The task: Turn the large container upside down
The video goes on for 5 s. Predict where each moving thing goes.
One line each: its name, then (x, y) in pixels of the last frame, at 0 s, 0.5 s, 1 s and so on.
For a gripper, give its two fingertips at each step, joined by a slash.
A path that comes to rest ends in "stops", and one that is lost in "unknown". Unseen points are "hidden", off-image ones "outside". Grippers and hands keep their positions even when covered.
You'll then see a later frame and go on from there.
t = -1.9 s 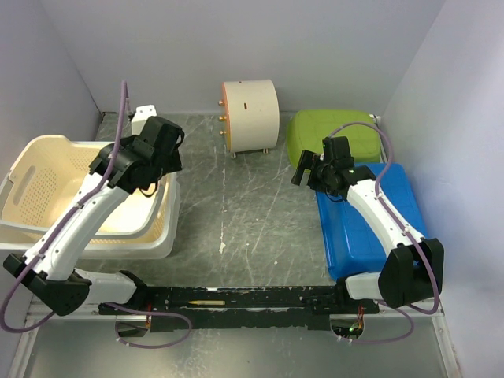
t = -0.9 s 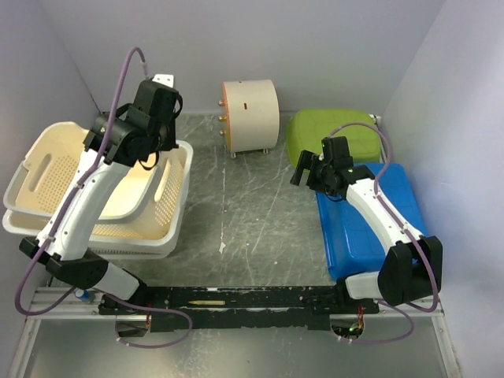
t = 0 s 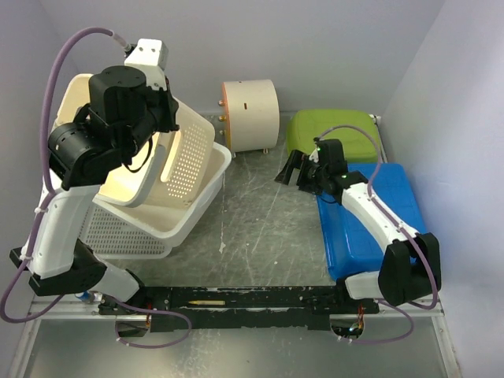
cream perforated basket: (138, 153) (145, 135) (162, 114) (206, 107) (263, 110) (269, 160) (271, 203) (267, 192) (274, 185) (273, 189) (263, 197)
white plastic tub: (143, 176) (141, 179) (134, 179) (124, 177) (118, 175) (118, 174) (118, 173) (118, 173) (118, 173) (116, 172) (111, 170)
robot's left gripper: (175, 103)/(176, 103) (171, 88)/(173, 88) (142, 63)/(144, 63) (211, 64)/(212, 65) (247, 64)/(248, 65) (295, 137)/(295, 138) (290, 174)/(291, 174) (270, 140)/(271, 140) (264, 132)/(264, 132) (250, 151)/(250, 151) (228, 173)/(228, 174)
robot's right gripper: (276, 179)/(299, 187) (233, 175)/(254, 180) (200, 196)/(221, 197) (252, 179)/(277, 183) (344, 173)/(369, 193) (392, 152)/(415, 179) (365, 143)/(396, 158) (321, 138)/(351, 132) (321, 135)/(351, 131) (332, 122)/(359, 136) (307, 153)/(324, 175)

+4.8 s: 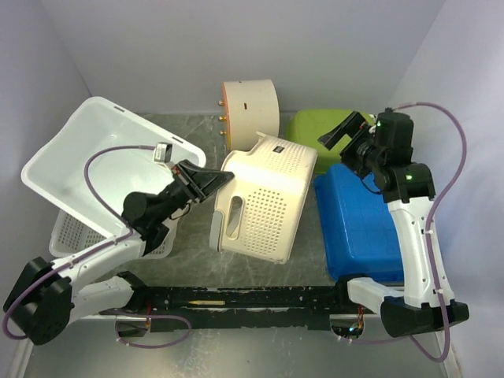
cream perforated basket: (264, 198) (262, 196) (269, 192) (282, 187) (293, 183) (295, 183) (292, 184) (289, 184) (288, 185) stops
robot's left gripper: (232, 171)/(232, 172) (231, 177)/(231, 177) (243, 181)/(242, 182) (253, 188)/(253, 188) (265, 206)/(265, 207) (266, 232)/(267, 233) (255, 245)/(263, 248) (252, 243)/(265, 249) (243, 224)/(260, 234) (235, 194)/(258, 196) (231, 182)/(249, 177)
robot's right gripper: (321, 138)/(342, 159) (301, 152)/(310, 174) (309, 152)/(312, 162) (315, 148)/(318, 153) (319, 140)/(321, 143) (309, 154)/(311, 157) (301, 167)/(303, 170) stops

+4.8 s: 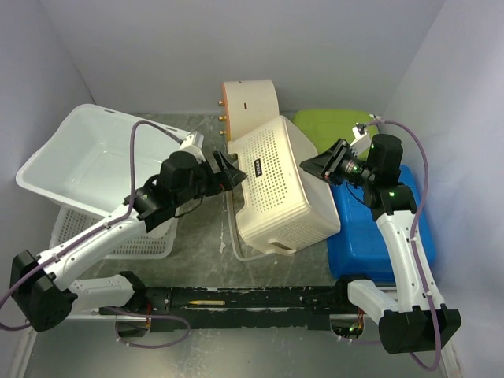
cream perforated basket: (285, 187) (283, 184) (281, 180) (277, 179) (277, 177) (292, 169) (293, 134) (273, 84) (267, 80) (263, 80) (260, 92)
white plastic tub: (111, 168) (111, 168) (110, 167) (106, 165) (100, 166) stops
robot's left gripper: (224, 180)/(245, 175) (252, 188)/(261, 185) (257, 182)/(257, 182) (259, 181)/(260, 180) (273, 185)/(273, 184) (289, 176)/(289, 175) (293, 147)/(293, 147) (280, 107)/(280, 106) (275, 93)/(274, 93) (275, 87)/(275, 87) (267, 107)/(266, 106)
robot's right gripper: (301, 164)/(305, 167) (301, 165)/(304, 168) (306, 160)/(309, 163) (304, 158)/(309, 163) (303, 161)/(308, 166) (319, 133)/(340, 142) (325, 151)/(341, 138) (318, 168)/(320, 162) (298, 181)/(298, 180) (286, 182)/(287, 182) (281, 177)/(282, 177)

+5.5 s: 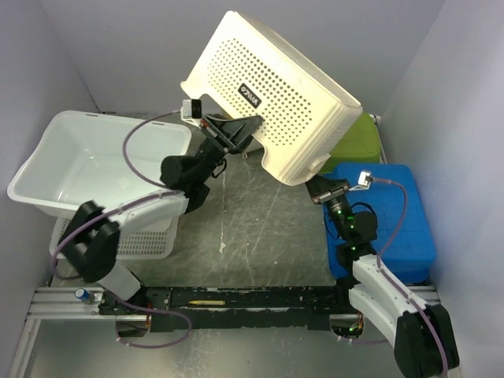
cream perforated basket: (274, 97) (289, 101) (290, 150) (284, 177) (291, 205) (280, 212) (280, 211) (279, 210) (278, 211) (281, 205) (283, 202)
robot's left gripper: (264, 119)/(263, 119) (279, 130)/(278, 130) (284, 185)/(283, 185) (278, 199)/(278, 199) (270, 237)/(270, 237) (256, 264)/(261, 260) (261, 263)/(267, 264) (249, 261)/(265, 265) (242, 228)/(261, 226) (245, 213)/(265, 212) (225, 184)/(247, 178)
robot's right gripper: (304, 169)/(304, 169) (311, 173)/(312, 174) (332, 203)/(333, 203) (340, 209)/(341, 210) (350, 178)/(351, 178) (339, 176)/(341, 177) (314, 169)/(331, 170) (301, 169)/(321, 168) (294, 178)/(311, 179) (294, 194)/(310, 196) (305, 165)/(330, 171)

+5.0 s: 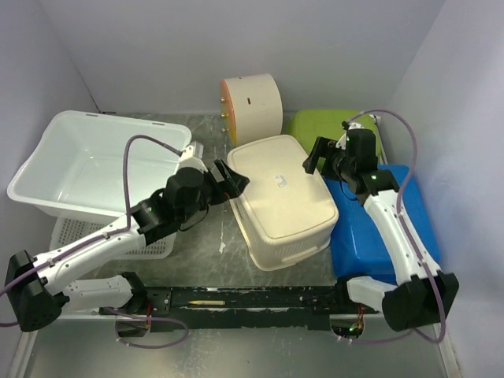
cream perforated basket: (283, 202) (283, 206) (293, 217) stops
robot's left gripper: (226, 185)/(247, 179) (235, 186)/(256, 182) (247, 191)/(266, 190) (168, 115)/(197, 106) (127, 131)/(151, 117) (131, 135)/(151, 121) (129, 152)/(150, 137) (137, 200)/(159, 185) (123, 194)/(148, 177) (123, 154)/(146, 135) (121, 134)/(143, 116)
robot's right gripper: (305, 164)/(330, 169) (302, 185)/(322, 190) (317, 156)/(342, 162) (309, 149)/(331, 154) (305, 150)/(326, 155) (302, 153)/(323, 158) (301, 156)/(321, 160) (299, 158)/(319, 163) stops

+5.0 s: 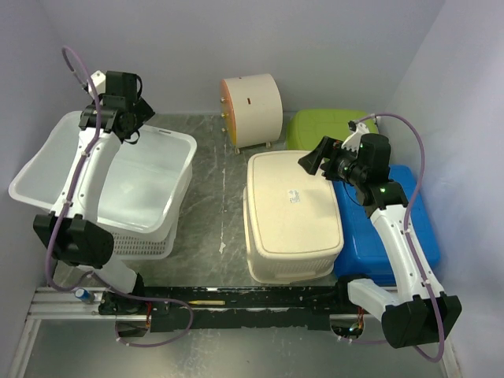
white plastic tub: (106, 175) (107, 174) (102, 191) (101, 196) (107, 170) (153, 134) (188, 112) (189, 102) (174, 96) (159, 104) (147, 111)
white perforated tray: (116, 222) (116, 222) (116, 222) (116, 222) (117, 224) (118, 224) (122, 209) (151, 202) (158, 210) (156, 224) (156, 228)
robot's left gripper: (121, 134)/(144, 116) (129, 140)/(150, 124) (129, 159)/(151, 140) (120, 160)/(143, 142) (141, 142)/(148, 136) (172, 105)/(178, 101) (198, 96)/(199, 93) (183, 98)/(182, 96) (167, 90)/(166, 90) (163, 106)/(164, 105) (148, 113)/(147, 111)

